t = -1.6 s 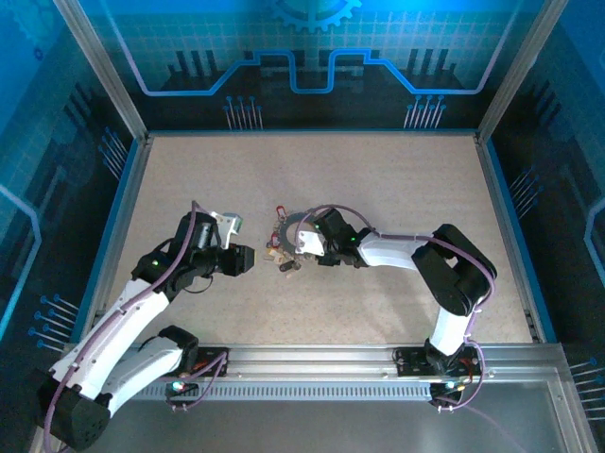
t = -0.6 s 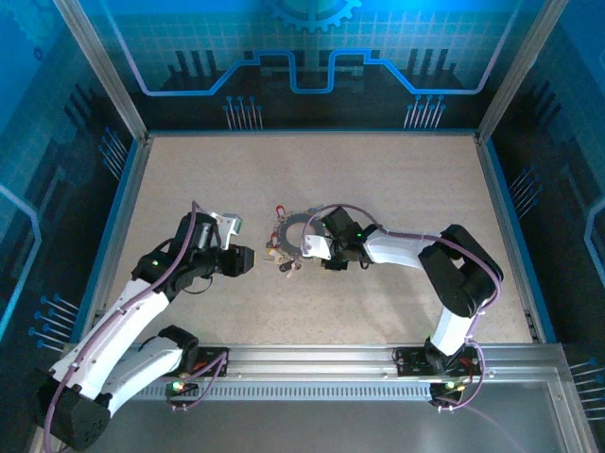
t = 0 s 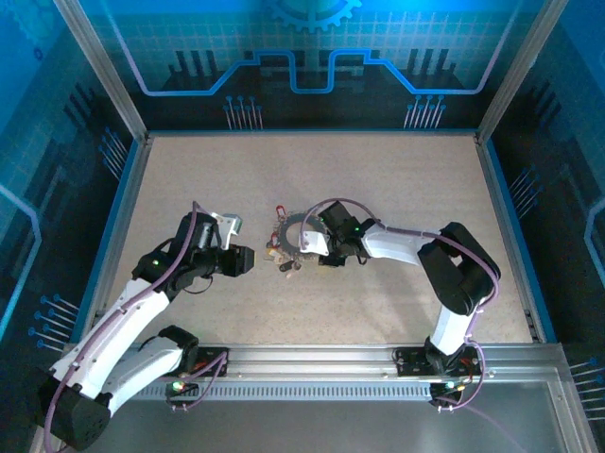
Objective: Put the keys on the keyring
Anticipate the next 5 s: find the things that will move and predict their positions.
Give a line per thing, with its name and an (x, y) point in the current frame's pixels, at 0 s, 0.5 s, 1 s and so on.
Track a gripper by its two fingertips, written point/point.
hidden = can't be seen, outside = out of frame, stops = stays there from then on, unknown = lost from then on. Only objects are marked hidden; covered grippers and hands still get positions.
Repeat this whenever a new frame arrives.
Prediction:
robot's left gripper: (241, 254)/(253, 256) (241, 254)/(253, 256) (240, 255)/(254, 256) (240, 256)/(254, 257) (240, 256)/(254, 257) (240, 256)/(254, 257) (240, 256)/(254, 257) (240, 256)/(254, 257) (240, 256)/(254, 257) (240, 256)/(254, 257) (252, 243)/(264, 246)
robot's right gripper: (322, 258)/(322, 248) (320, 257)/(322, 247) (323, 252)/(332, 252) (318, 255)/(325, 256) (319, 255)/(325, 256) (318, 254)/(323, 255) (318, 251)/(321, 252) (317, 251)/(319, 252) (316, 252)/(319, 252) (316, 253)/(316, 253) (321, 240)/(321, 240)

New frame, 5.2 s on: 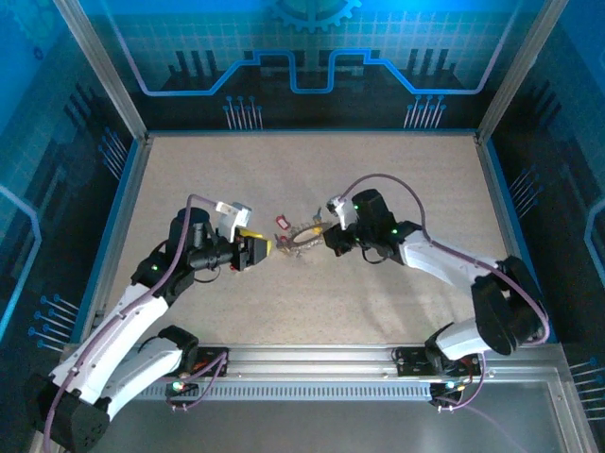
metal keyring disc with tagged keys: (306, 236) (330, 268) (329, 274) (326, 278) (324, 280) (324, 280) (325, 281) (326, 282) (326, 282) (323, 287) (320, 291)
robot's left gripper: (261, 238)/(270, 243) (290, 239)/(294, 247) (319, 263)/(319, 273) (326, 261)/(326, 269) (326, 263)/(326, 271) (316, 258)/(316, 267) (324, 261)/(324, 271) (328, 263)/(327, 267) (326, 267)/(326, 272) (322, 271)/(322, 272) (314, 276)/(314, 276)
robot's right gripper: (324, 236)/(324, 236) (336, 247)/(336, 247) (338, 255)/(338, 255) (335, 258)/(335, 258) (334, 260)/(334, 260) (333, 262)/(333, 261) (332, 264)/(332, 264) (331, 265)/(331, 265) (332, 265)/(332, 265) (331, 272)/(334, 258) (331, 278)/(332, 267)

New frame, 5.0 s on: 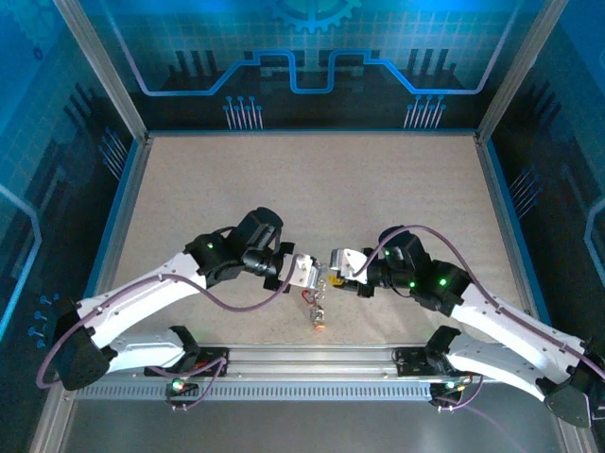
robot's right gripper: (330, 276)/(331, 266) (328, 280)/(329, 267) (318, 292)/(318, 279) (317, 287)/(318, 276) (319, 289)/(321, 276) (332, 286)/(337, 269) (328, 284)/(332, 268) (325, 286)/(331, 263) (333, 279)/(340, 258) (328, 284)/(334, 262) (326, 278)/(330, 265)

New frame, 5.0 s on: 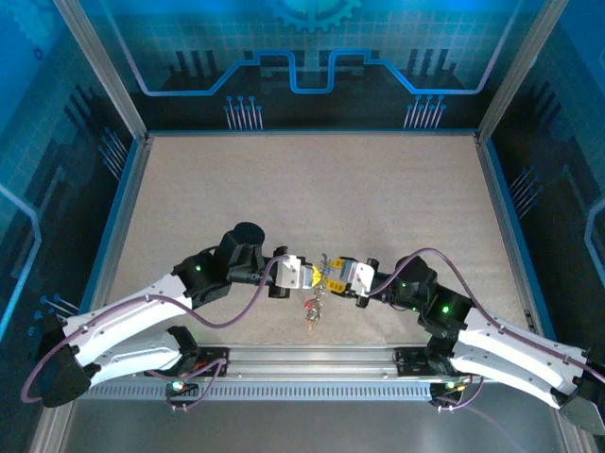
metal keyring disc with tagged keys: (320, 288) (322, 289) (325, 290) (326, 290) (324, 288) (322, 286) (318, 284) (318, 284) (319, 288) (321, 295) (322, 301)
robot's left gripper: (319, 277)/(319, 278) (321, 277)/(321, 277) (318, 260)/(319, 282) (320, 260)/(322, 275) (320, 278)/(318, 298) (319, 288)/(316, 304) (311, 279)/(310, 301) (314, 272)/(315, 287) (315, 275)/(315, 279) (315, 269)/(315, 285) (301, 264)/(303, 286)
robot's right gripper: (326, 278)/(330, 265) (324, 278)/(326, 272) (327, 278)/(327, 278) (328, 276)/(328, 276) (327, 274)/(328, 274) (326, 272)/(326, 272) (325, 270)/(325, 270) (322, 272)/(322, 272) (321, 275)/(321, 275) (321, 275)/(321, 275) (327, 287)/(327, 287)

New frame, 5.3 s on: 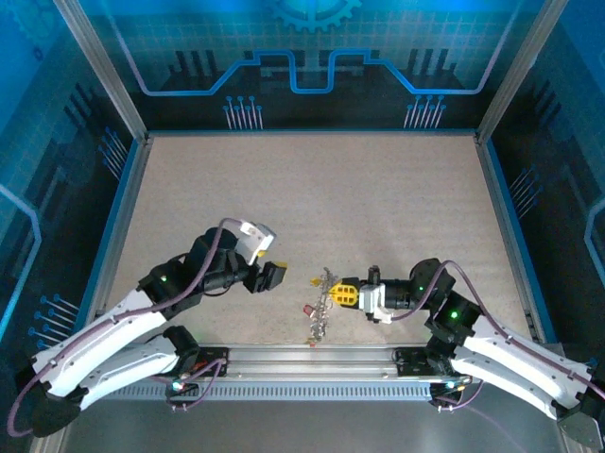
robot's left gripper: (269, 250)/(286, 266) (234, 271)/(251, 263) (240, 270)/(247, 265) (238, 267)/(249, 259) (240, 264)/(246, 258) (237, 266)/(244, 260) (240, 266)/(243, 263) (240, 265)/(243, 263) (241, 262)/(243, 260) (241, 257)/(243, 256) (243, 256)/(249, 253)

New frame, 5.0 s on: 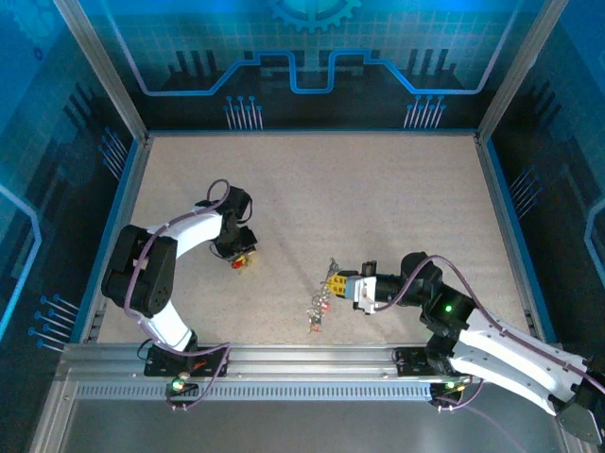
key with red tag: (239, 265) (240, 265) (240, 264) (242, 263) (242, 263) (244, 262) (268, 237) (289, 252) (302, 264) (310, 272) (315, 277)
robot's left gripper: (243, 256)/(249, 253) (237, 255)/(246, 250) (240, 261)/(248, 256) (244, 259)/(247, 257) (245, 257)/(249, 255) (249, 255)/(249, 255) (261, 228)/(261, 228) (288, 246)/(288, 247) (301, 259)/(301, 259) (313, 272)/(313, 273) (313, 273)/(313, 273)

